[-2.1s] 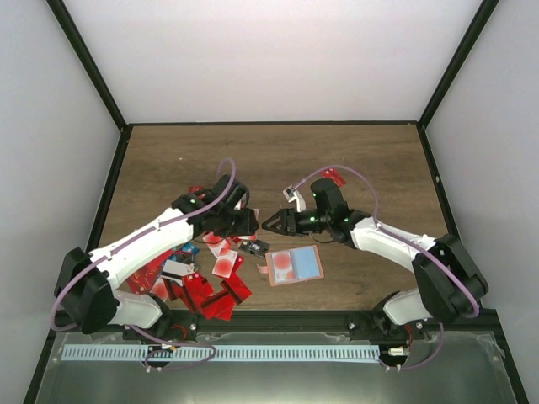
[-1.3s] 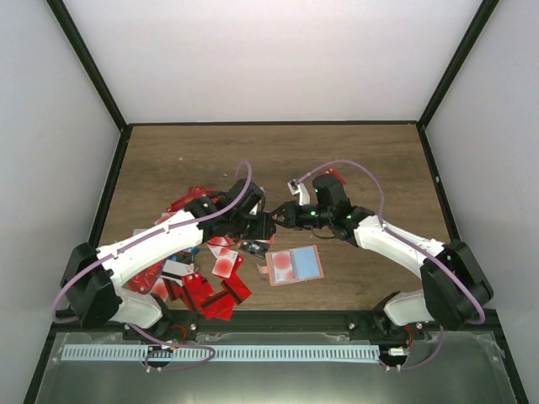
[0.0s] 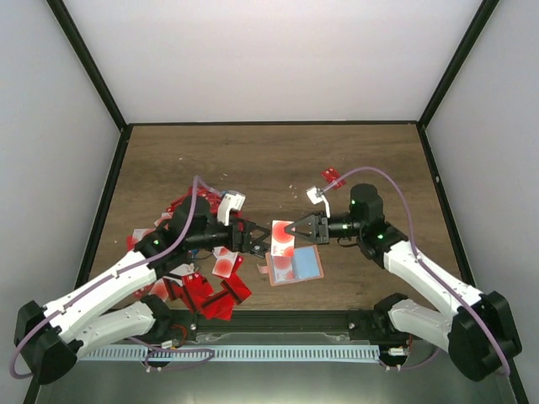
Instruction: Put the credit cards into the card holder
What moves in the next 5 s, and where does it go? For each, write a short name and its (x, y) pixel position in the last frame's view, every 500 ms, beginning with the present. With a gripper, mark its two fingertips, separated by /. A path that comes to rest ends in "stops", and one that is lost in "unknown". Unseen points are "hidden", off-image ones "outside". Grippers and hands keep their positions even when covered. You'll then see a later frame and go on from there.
white card with red circles: (283, 238) (284, 242) (284, 242) (281, 246) (279, 256) (285, 269) (290, 270) (289, 269) (287, 268) (285, 272) (288, 274)
robot's left gripper: (256, 226)/(270, 232) (269, 234)/(274, 242) (276, 241)/(277, 244) (273, 240)/(273, 240) (275, 255)/(275, 255) (282, 269)/(282, 269) stops
robot's right gripper: (286, 229)/(286, 229) (288, 233)/(288, 233) (287, 233)/(287, 233) (288, 223)/(295, 221) (307, 234)/(322, 238) (307, 246)/(323, 251) (306, 248)/(321, 253) (304, 248)/(318, 253) stops

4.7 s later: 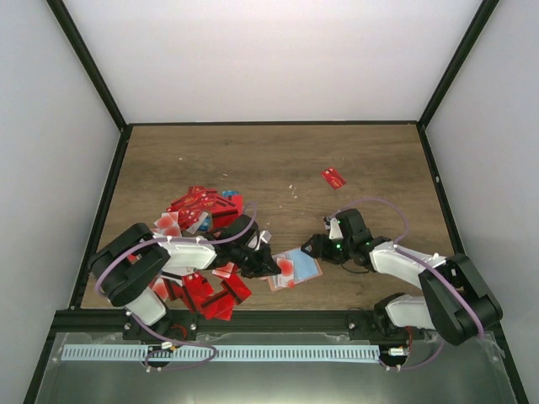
pink card holder with clear sleeves: (294, 269) (297, 271) (299, 273) (297, 278) (289, 275) (287, 274) (287, 274) (287, 274) (286, 273) (281, 274) (279, 274)
white card with red circles: (286, 273) (290, 274) (292, 273) (293, 271) (293, 272) (292, 270) (295, 271) (297, 272) (297, 272) (292, 274) (289, 274)
robot's left gripper: (280, 272)/(280, 272) (284, 272)/(284, 272) (286, 270)/(286, 270) (288, 268)/(288, 268) (288, 268)/(288, 268) (287, 267)/(287, 267) (289, 269)/(289, 269) (291, 270)/(292, 270) (290, 272)/(296, 270) (277, 273)/(292, 270) (281, 266)/(281, 266)
robot's right gripper: (302, 248)/(315, 252) (303, 248)/(315, 252) (305, 251)/(316, 254) (306, 259)/(317, 263) (306, 267)/(316, 272) (305, 275)/(316, 280) (304, 276)/(314, 280) (303, 276)/(312, 280) (302, 275)/(312, 279) (307, 270)/(319, 274) (298, 269)/(308, 272)

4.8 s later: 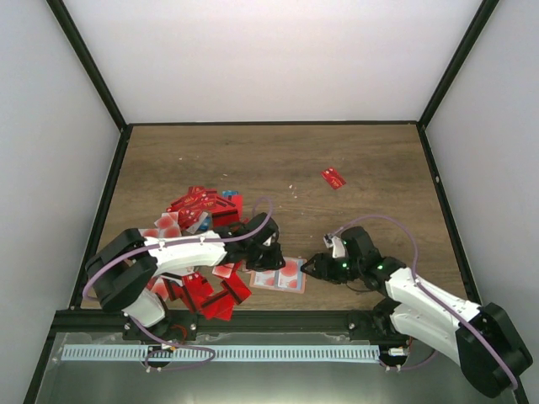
white card with red circles: (289, 274) (290, 274) (291, 274) (291, 274) (291, 274) (290, 274) (290, 273) (280, 272) (271, 271) stops
robot's left gripper: (280, 265)/(284, 264) (280, 269)/(280, 269) (283, 269)/(283, 269) (284, 270)/(284, 270) (284, 270)/(284, 270) (284, 270)/(284, 270) (283, 269)/(283, 269) (267, 254)/(267, 254) (222, 249)/(234, 245) (200, 248)/(212, 243) (169, 247)/(181, 234)
robot's right gripper: (301, 269)/(312, 272) (296, 268)/(305, 272) (295, 268)/(304, 272) (294, 268)/(303, 272) (293, 269)/(303, 273) (292, 268)/(300, 272) (288, 271)/(296, 275) (270, 268)/(279, 271) (251, 254)/(260, 256) (241, 243)/(251, 244) (235, 243)/(244, 244)

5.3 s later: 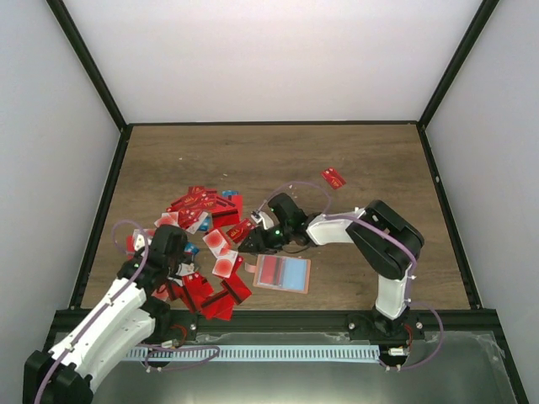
white card with red circles: hidden hidden hidden (171, 234) (175, 235) (180, 237) (184, 237) (190, 228) (215, 222) (244, 232) (266, 252)
robot's left gripper: (172, 253)/(178, 236) (177, 250)/(176, 234) (179, 243)/(177, 228) (178, 238)/(176, 230) (177, 238)/(177, 238) (183, 243)/(183, 243) (191, 245)/(191, 245) (193, 235)/(193, 235) (216, 232)/(216, 232) (248, 246)/(248, 246) (261, 264)/(261, 264)
robot's right gripper: (239, 250)/(248, 251) (245, 258)/(254, 258) (246, 258)/(255, 259) (246, 258)/(255, 259) (247, 259)/(256, 260) (249, 256)/(258, 257) (255, 246)/(263, 247) (261, 237)/(270, 238) (281, 232)/(288, 233) (289, 235)/(297, 235) (301, 257)/(310, 259)

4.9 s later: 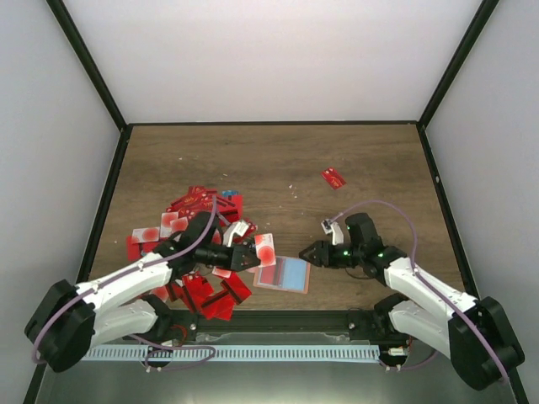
white card with red circles: (264, 250) (273, 261) (275, 264) (276, 267) (279, 268) (276, 267) (276, 268) (280, 274) (284, 275) (290, 276) (294, 277)
robot's left gripper: (260, 262)/(260, 262) (270, 273)/(270, 273) (270, 273)/(270, 273) (271, 279)/(271, 279) (274, 278)/(274, 278) (273, 279)/(273, 279) (273, 280)/(273, 280) (275, 285)/(275, 285) (279, 286)/(279, 286) (284, 286)/(284, 286) (288, 286)/(288, 286)
robot's right gripper: (300, 255)/(309, 256) (304, 267)/(313, 271) (304, 270)/(313, 274) stops

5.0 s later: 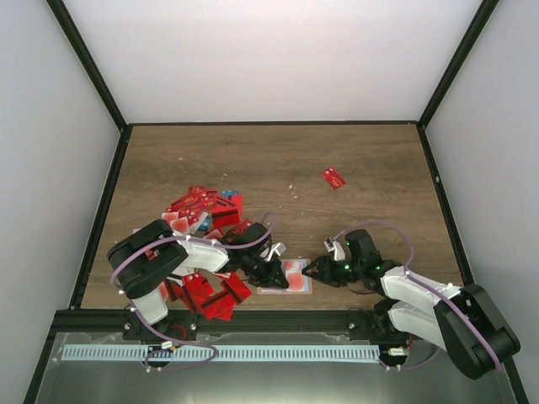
robot's left gripper: (288, 286)/(288, 286) (289, 287)/(289, 287) (288, 288)/(293, 287) (278, 285)/(294, 284) (271, 277)/(286, 278) (280, 281)/(292, 281) (292, 275)/(303, 274) (271, 261)/(290, 262) (252, 257)/(271, 260) (251, 255)/(270, 259) (259, 259)/(272, 262)
robot's right gripper: (303, 271)/(312, 275) (303, 271)/(312, 275) (303, 271)/(312, 275) (304, 265)/(314, 268) (303, 268)/(311, 272) (302, 273)/(310, 278) (301, 248)/(310, 252) (307, 253)/(320, 258) (307, 268)/(321, 275) (305, 266)/(319, 274) (303, 263)/(315, 271)

